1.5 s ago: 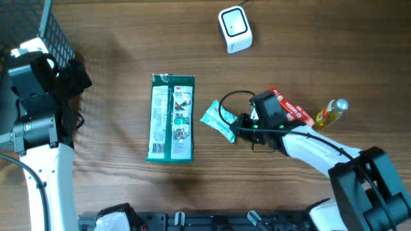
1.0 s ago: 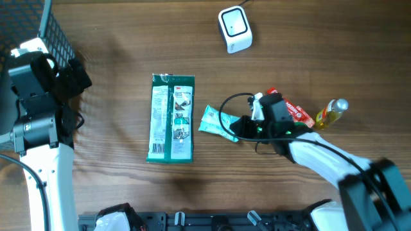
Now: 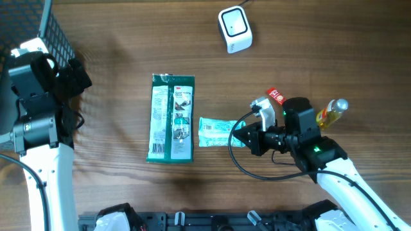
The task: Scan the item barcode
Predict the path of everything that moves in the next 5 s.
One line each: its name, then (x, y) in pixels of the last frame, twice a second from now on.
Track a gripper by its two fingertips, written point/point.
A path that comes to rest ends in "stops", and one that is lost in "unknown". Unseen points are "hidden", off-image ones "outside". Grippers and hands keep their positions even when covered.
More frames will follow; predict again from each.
small teal wipes packet: (222, 133) (223, 132) (225, 132) (245, 103) (256, 46) hidden hidden (236, 17) (249, 68) (259, 108) (262, 122)
robot's right gripper: (235, 133)/(236, 132) (235, 133)/(236, 132) (237, 132)/(238, 131) (253, 113)/(255, 112) (269, 43)/(271, 42) (265, 11)/(266, 10) (248, 7)/(248, 6) (231, 33)/(231, 32) (254, 33)/(255, 32) (258, 106)/(258, 105) (255, 112)/(267, 102)

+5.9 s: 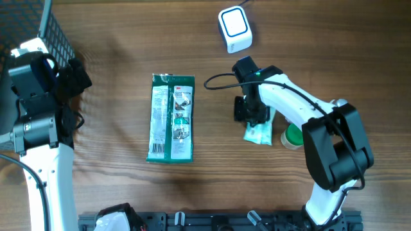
small teal wipes packet: (260, 124) (278, 135) (281, 133) (282, 133) (282, 133) stops
green 3M gloves package: (171, 118) (171, 118) (171, 118) (171, 118) (171, 118) (175, 118) (183, 118) (191, 119) (194, 118) stops
small jar with green lid: (295, 135) (304, 140) stops
robot's right gripper: (241, 121)/(253, 123) (264, 128)/(274, 129) (198, 102)/(211, 101) (157, 133)/(176, 125) (163, 134)/(182, 127) (169, 130)/(190, 124) (169, 124)/(188, 122) (199, 124)/(219, 124) (191, 119)/(200, 118) (199, 126)/(209, 125) (202, 121)/(226, 118)

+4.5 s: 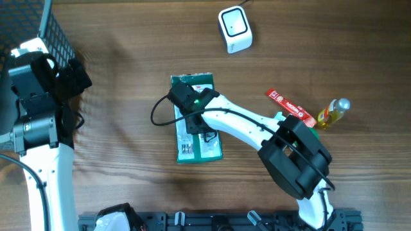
grey plastic basket: (26, 69) (26, 69) (26, 69) (26, 69) (26, 69) (26, 69) (26, 69) (26, 69) (26, 69) (27, 68) (57, 73)
robot's left gripper: (37, 79)/(76, 64) (37, 79)/(76, 64) (37, 79)/(76, 64) (37, 79)/(76, 64) (37, 79)/(76, 64) (37, 79)/(76, 64) (37, 79)/(76, 64) (37, 79)/(76, 64) (37, 79)/(76, 64) (32, 81)/(73, 70) (113, 70)/(141, 69)
robot's right gripper: (199, 126)/(209, 125) (202, 121)/(226, 118) (200, 124)/(224, 122) (198, 125)/(219, 124) (199, 132)/(208, 132) (203, 131)/(203, 131) (203, 131)/(203, 131) (203, 131)/(203, 131) (203, 131)/(203, 131) (203, 131)/(203, 131) (198, 131)/(208, 130)

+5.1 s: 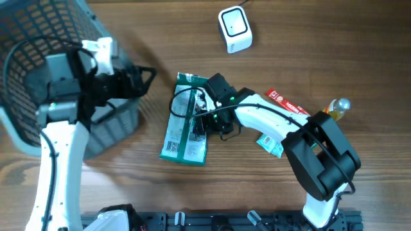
green 3M gloves package: (189, 119) (189, 119) (189, 119) (189, 118) (188, 118) (188, 119) (187, 118) (193, 124) (186, 100) (189, 99) (189, 75)
grey plastic basket: (64, 74) (87, 63) (40, 67) (40, 68) (40, 68) (40, 68) (40, 68) (40, 68) (30, 71) stops
robot's left gripper: (127, 72)/(153, 71) (102, 80)/(124, 70) (56, 55)/(84, 39) (160, 88)/(160, 87) (170, 116)/(171, 116) (172, 120)/(173, 119) (172, 119)/(173, 119) (154, 96)/(155, 95) (117, 85)/(141, 69) stops
robot's right gripper: (194, 132)/(208, 131) (193, 134)/(207, 133) (192, 133)/(206, 132) (202, 128)/(216, 129) (198, 130)/(210, 131) (193, 130)/(201, 133) (184, 129)/(187, 130) (194, 136)/(195, 136) (204, 117)/(204, 116) (209, 119)/(209, 119) (209, 81)/(209, 80)

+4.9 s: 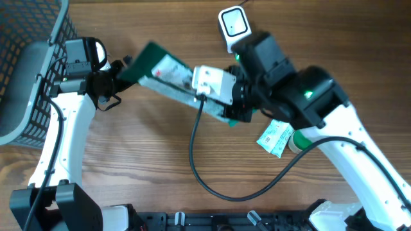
green 3M gloves package: (186, 84) (199, 39) (209, 3) (209, 8) (208, 25) (218, 61) (228, 96) (234, 117) stops
robot's left gripper: (117, 85)/(141, 69) (117, 85)/(141, 69) (117, 85)/(141, 69) (117, 85)/(141, 69) (117, 85)/(141, 69) (117, 85)/(141, 69) (117, 85)/(141, 69) (114, 76)/(139, 60) (131, 62)/(132, 62) (65, 42)/(65, 42) (56, 26)/(56, 26)
robot's right gripper: (212, 95)/(212, 94) (199, 40)/(199, 39) outside (215, 16)/(215, 15) (217, 22)/(217, 22) (257, 76)/(258, 75) (240, 117)/(266, 119) (237, 79)/(268, 81) (230, 58)/(261, 60) stops

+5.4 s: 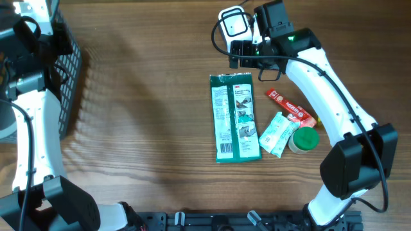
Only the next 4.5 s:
robot's left gripper: (53, 22)/(53, 22) (49, 9)/(86, 6) (87, 55)/(120, 50) (88, 58)/(121, 53) stops
robot's right gripper: (230, 58)/(261, 60) (230, 58)/(260, 60) (230, 58)/(260, 60) (231, 56)/(261, 58) (272, 41)/(311, 39) (358, 140)/(401, 118) (410, 204)/outside (325, 153)/(388, 135) (285, 137)/(331, 114) (281, 124)/(316, 115)

